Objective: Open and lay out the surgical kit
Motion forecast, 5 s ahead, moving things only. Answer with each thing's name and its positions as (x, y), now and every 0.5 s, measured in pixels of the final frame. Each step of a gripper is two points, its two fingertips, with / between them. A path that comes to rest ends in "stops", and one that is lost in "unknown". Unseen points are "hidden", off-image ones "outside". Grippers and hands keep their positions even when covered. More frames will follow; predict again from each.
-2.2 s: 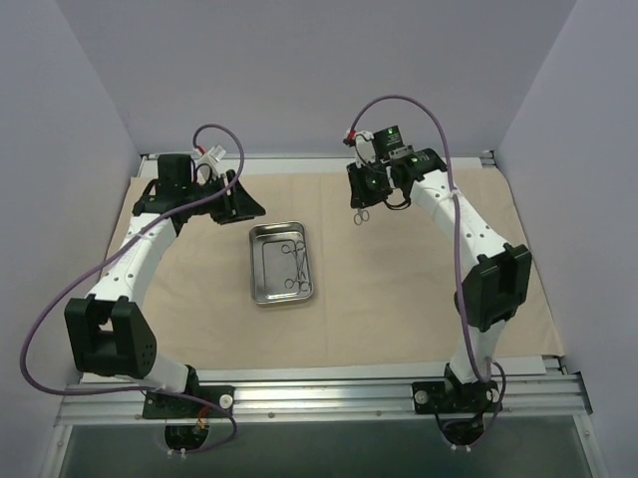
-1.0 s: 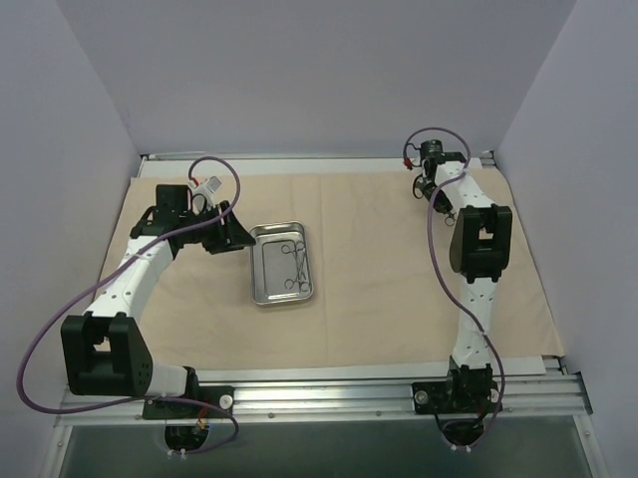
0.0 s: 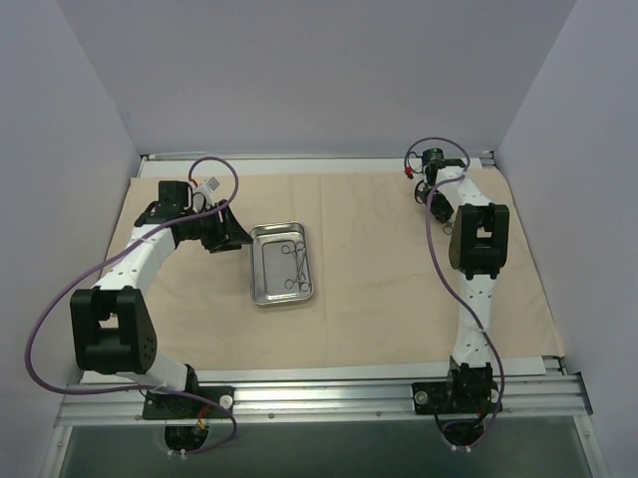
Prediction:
robot's left gripper: (241, 246)/(253, 240) (242, 245)/(253, 239) (241, 245)/(253, 239) (252, 254)/(267, 247) (277, 262)/(290, 260) (285, 263)/(302, 261) (286, 268)/(302, 267) (287, 271)/(303, 271) (287, 272)/(294, 272) (287, 270)/(288, 270) (281, 242)/(285, 242)
robot's right gripper: (443, 220)/(445, 219) (442, 220)/(445, 218) (439, 212)/(445, 208) (388, 185)/(402, 180) (374, 210)/(385, 210) (400, 223)/(411, 224) (407, 225)/(419, 227) (406, 226)/(418, 227) (406, 229)/(417, 231) (398, 233)/(409, 235) (382, 215)/(391, 215)

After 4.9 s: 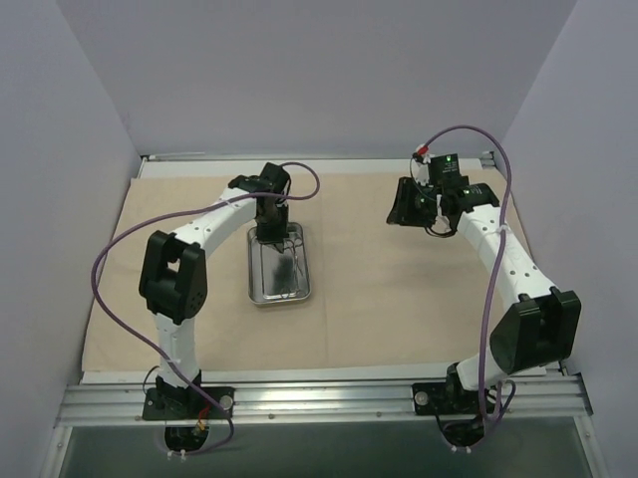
steel ring-handled forceps: (291, 272) (291, 272) (291, 272) (291, 272) (288, 273) (283, 272) (280, 256) (297, 234) (315, 225) (320, 224) (321, 221)
robot's left gripper: (283, 251)/(283, 251) (281, 241)/(295, 240) (287, 256)/(300, 255) (284, 266)/(295, 265) (285, 269)/(289, 269) (286, 268)/(287, 268) (280, 242)/(281, 242) (300, 214)/(300, 214) (314, 206)/(314, 206) (321, 206)/(322, 206) (317, 201)/(318, 201)
robot's right gripper: (387, 218)/(396, 219) (378, 214)/(386, 215) (380, 217)/(388, 218) (384, 222)/(392, 223) (385, 223)/(393, 224) (385, 222)/(393, 223) (369, 222)/(376, 222) (329, 214)/(337, 213) (316, 220)/(321, 217) (315, 224)/(318, 221) (316, 228)/(317, 227)

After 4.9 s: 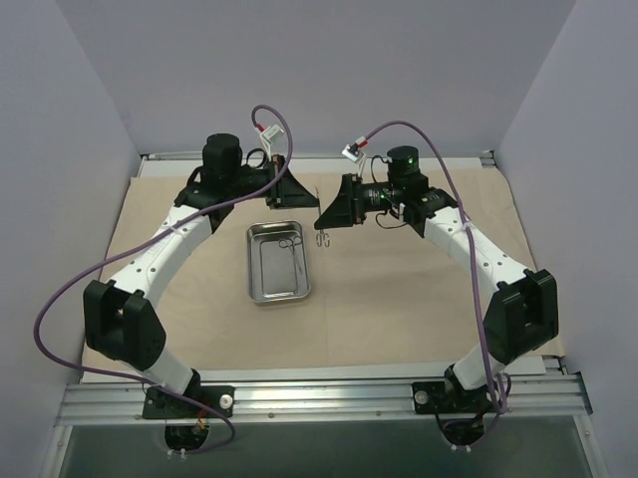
steel ring-handled forceps: (321, 221) (320, 221) (323, 217) (324, 222) (324, 227) (324, 231) (316, 234) (308, 237) (309, 237) (310, 235) (327, 231)
robot's left gripper: (318, 202)/(318, 202) (318, 202)/(319, 202) (291, 202)/(299, 198) (303, 197)/(309, 194) (325, 204)/(328, 203) (328, 202)/(328, 202) (312, 198)/(312, 198) (308, 212)/(308, 212) stops
robot's right gripper: (316, 227)/(317, 225) (316, 226)/(316, 226) (318, 218)/(318, 218) (321, 225)/(321, 225) (320, 230)/(320, 230) (319, 232)/(320, 232) (320, 226)/(332, 222) (308, 224)/(321, 221) (303, 226)/(313, 223) (299, 231)/(308, 228) (302, 232)/(304, 232)

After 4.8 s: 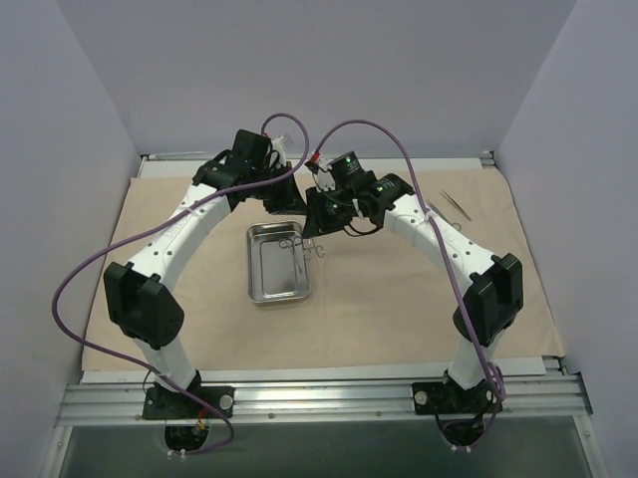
steel ring-handled forceps: (311, 234) (357, 225) (402, 217) (422, 218) (426, 221) stops
robot's left gripper: (308, 211)/(308, 211) (278, 212)/(292, 205) (248, 227)/(262, 221) (235, 231)/(248, 225) (237, 234)/(249, 228) (237, 234)/(249, 228) (238, 235)/(250, 229) (238, 235)/(251, 228) (266, 238)/(280, 233) (269, 250)/(284, 245) (271, 248)/(285, 242)
robot's right gripper: (302, 233)/(304, 232) (311, 228)/(313, 227) (395, 217)/(397, 217) (423, 222)/(425, 221) (425, 223)/(427, 222) (424, 228)/(426, 227) (419, 228)/(424, 226) (414, 220)/(425, 214) (381, 210)/(396, 205) (375, 232)/(389, 229) (380, 234)/(394, 231)

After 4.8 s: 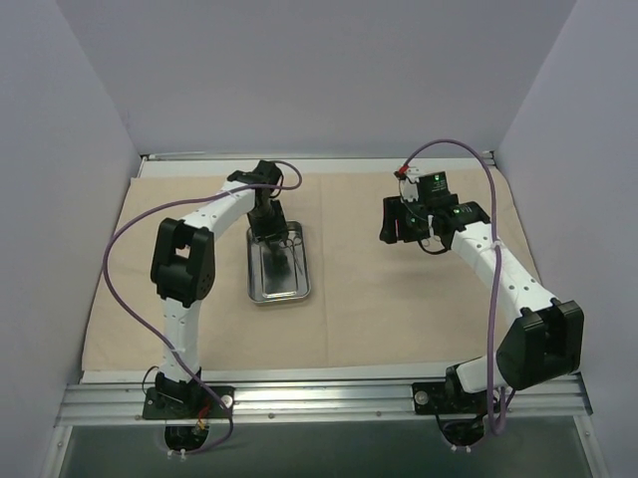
slender steel scissors: (294, 253) (294, 253) (293, 254) (287, 258) (281, 260) (272, 256) (266, 260) stops
robot's left gripper: (271, 249)/(286, 244) (270, 247)/(284, 241) (273, 248)/(280, 245) (275, 247)/(275, 247) (269, 243)/(269, 243) (268, 235)/(268, 235) (263, 238)/(272, 237) (261, 261)/(273, 258) (262, 266)/(272, 263) (266, 263)/(268, 263) (266, 257)/(268, 256)
robot's right gripper: (380, 234)/(394, 232) (379, 236)/(392, 233) (378, 237)/(391, 234) (377, 238)/(389, 235) (365, 233)/(374, 231) (330, 233)/(338, 231) (312, 225)/(321, 223) (350, 220)/(360, 219) (358, 223)/(367, 221) (358, 223)/(367, 222) (349, 226)/(357, 224)

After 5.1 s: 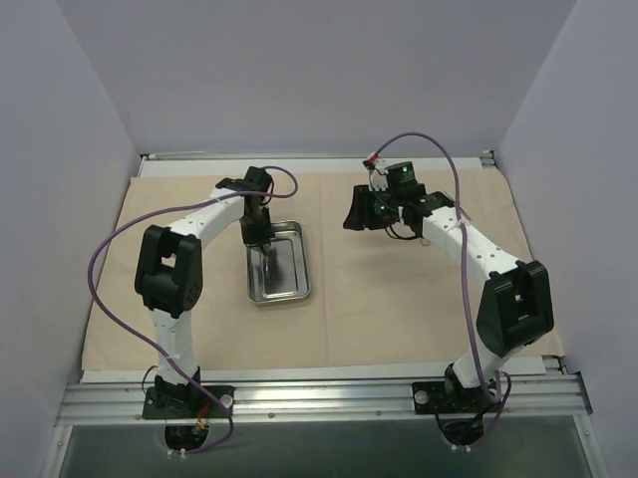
robot's left gripper: (267, 254)/(268, 254) (270, 251)/(270, 251) (265, 250)/(277, 249) (267, 252)/(278, 252) (275, 250)/(275, 250) (274, 249)/(274, 249) (277, 234)/(283, 234) (279, 237)/(285, 237) (281, 244)/(285, 243) stops
robot's right gripper: (345, 225)/(353, 223) (331, 221)/(338, 220) (336, 225)/(343, 224) stops

